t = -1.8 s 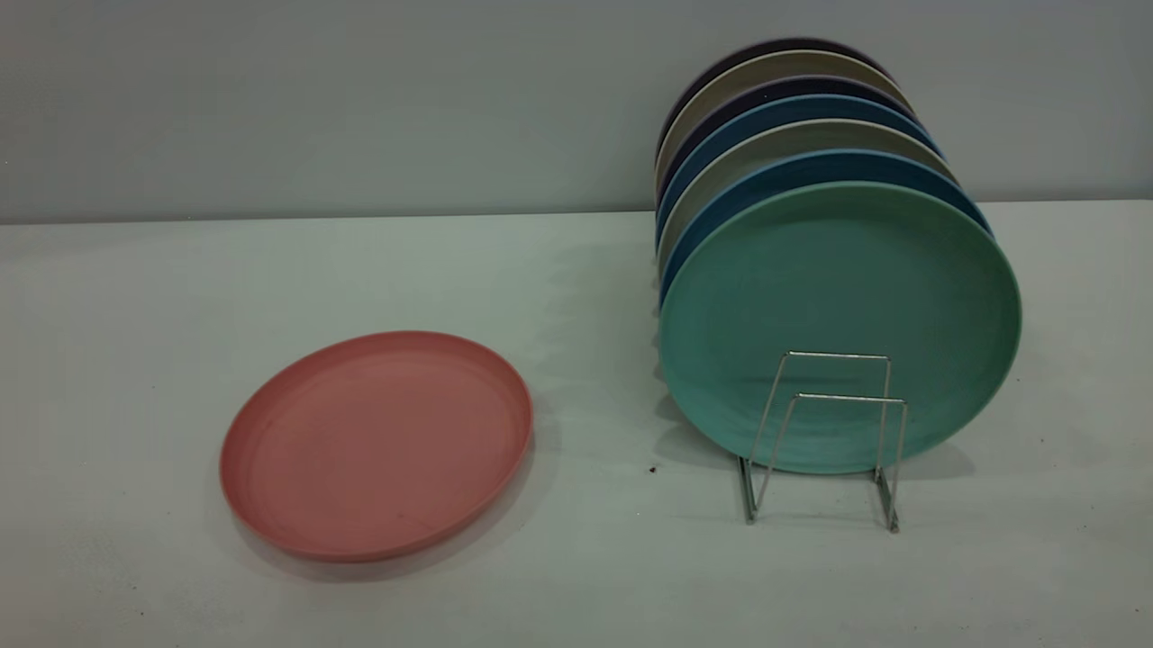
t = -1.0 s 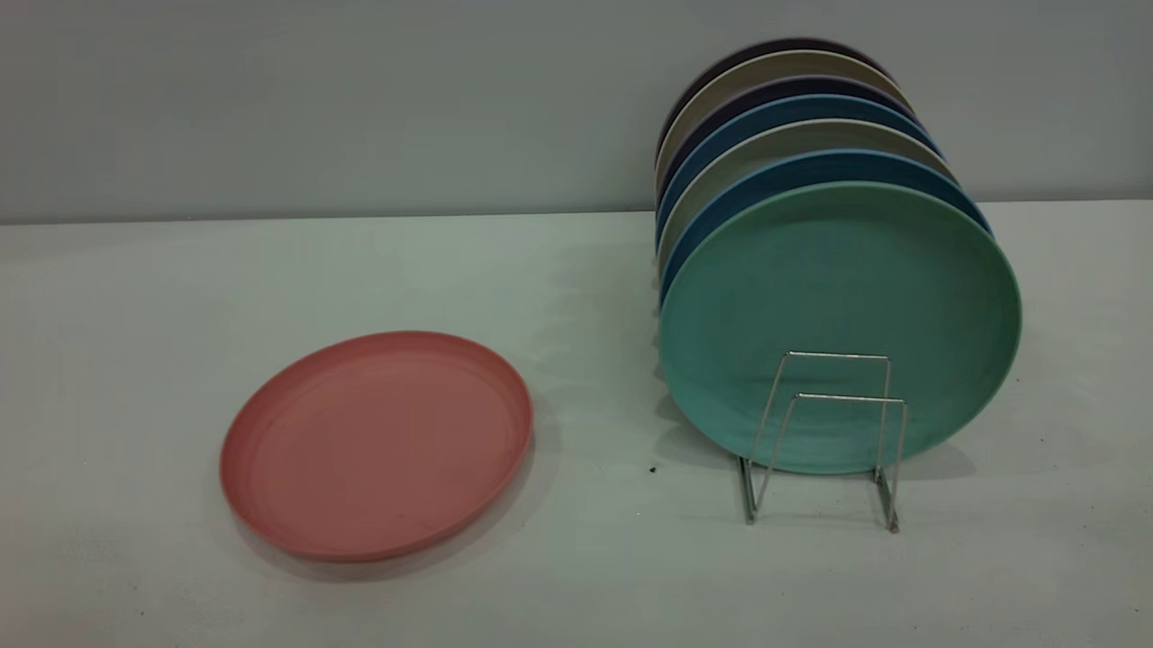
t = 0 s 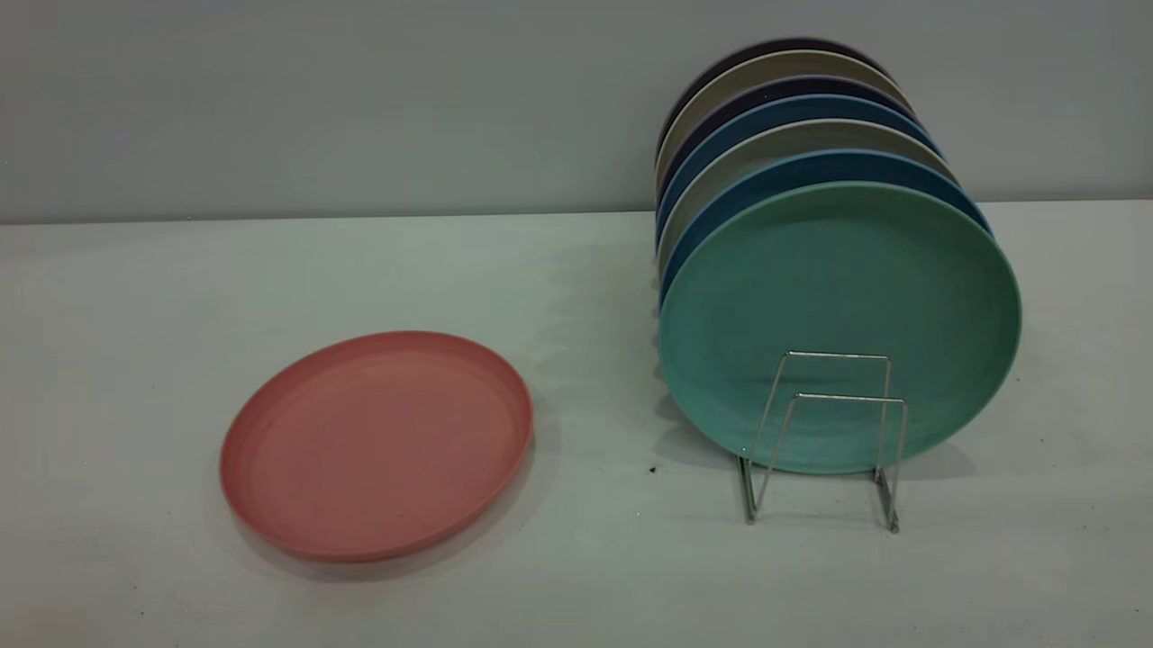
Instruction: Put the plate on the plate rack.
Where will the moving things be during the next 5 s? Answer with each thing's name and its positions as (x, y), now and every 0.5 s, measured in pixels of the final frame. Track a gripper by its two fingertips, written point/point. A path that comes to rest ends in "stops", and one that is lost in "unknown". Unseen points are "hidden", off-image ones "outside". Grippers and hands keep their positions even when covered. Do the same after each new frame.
robot's left gripper: outside outside outside/(8, 344) (182, 337)/(247, 331) (120, 342)/(184, 340) (144, 401)/(207, 398) (179, 410)/(237, 408) (207, 439)/(263, 438) (222, 433)/(254, 433) (226, 451)/(253, 451) (239, 448)/(246, 448)

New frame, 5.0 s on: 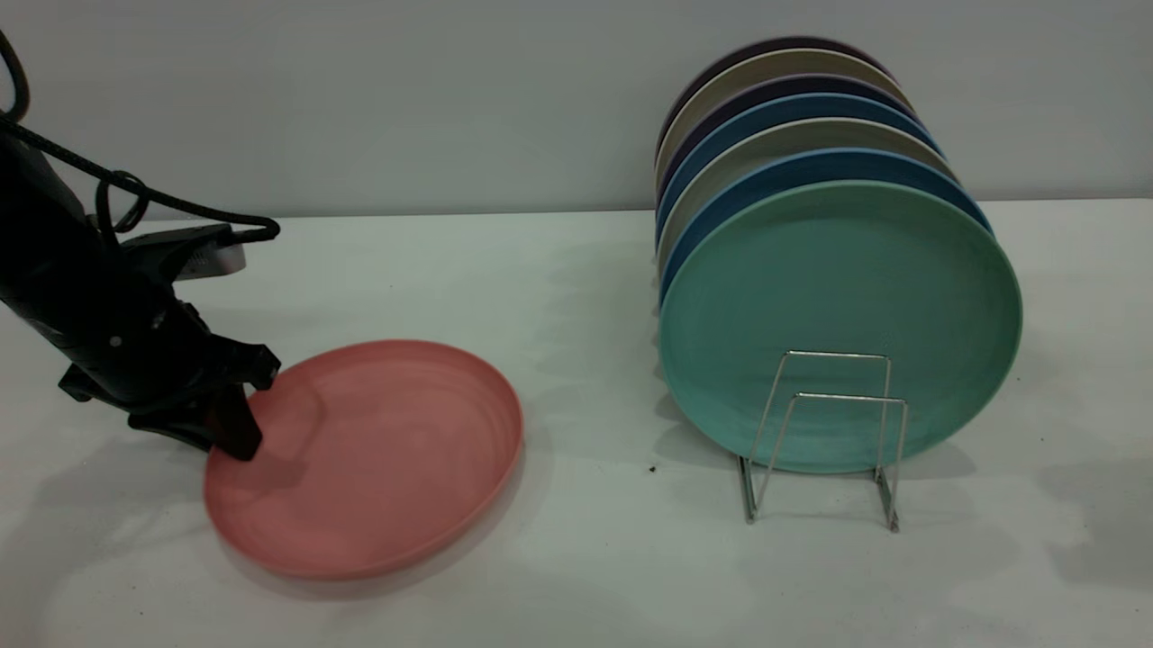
pink plate: (364, 459) (365, 460) (435, 348) (499, 239) (630, 243) (678, 221) (725, 209) (788, 212) (823, 213) (834, 206) (918, 172)
robot's left gripper: (238, 448)/(247, 448) (242, 436)/(246, 435) (307, 308)/(309, 308) (368, 213)/(369, 213) (493, 208)/(495, 208) (528, 191)/(530, 191) (564, 179)/(565, 178) (622, 184)/(623, 184) (638, 175)/(640, 174) (623, 168)/(659, 159) (484, 69)/(527, 41)
robot's right gripper: outside outside outside (1003, 42)/(1042, 66) (959, 61)/(989, 88) (937, 122)/(965, 149) (917, 150)/(944, 179) (916, 146)/(942, 176) (930, 190)/(939, 199) (948, 183)/(955, 186) (1037, 111)/(1044, 109)

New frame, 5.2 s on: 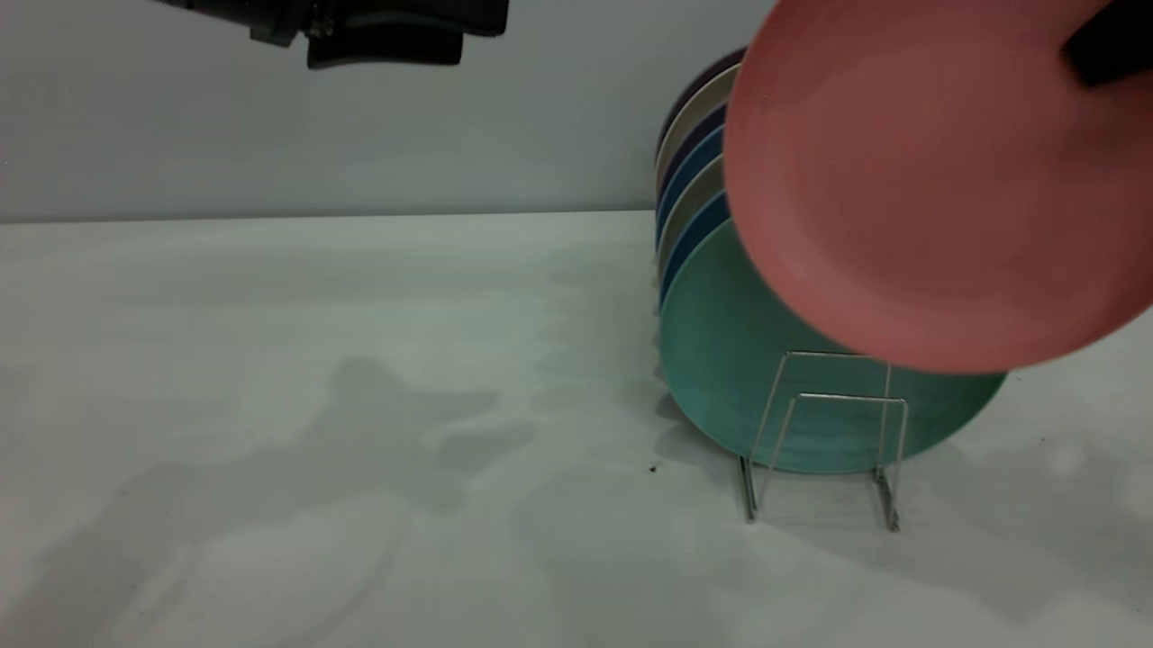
pink plate: (967, 153) (911, 139) (947, 145) (939, 176) (913, 208) (895, 241) (877, 272) (853, 299) (853, 347) (853, 367) (852, 367)
robot's left gripper: (464, 40)/(505, 9) (460, 27)/outside (459, 27)/outside (459, 25)/outside (459, 22)/outside (459, 22)/outside (455, 23)/outside (455, 22)/outside (455, 22)/outside (455, 22)/outside outside
robot's right gripper: (1087, 59)/(1094, 53) (983, 22)/(986, 7) (1025, 21)/(1027, 5) (992, 69)/(994, 54) (950, 110)/(951, 95) (932, 155)/(934, 142) (916, 192)/(917, 179) (876, 206)/(877, 193) (879, 223)/(880, 196) (901, 239)/(901, 187) (1136, 7)/outside

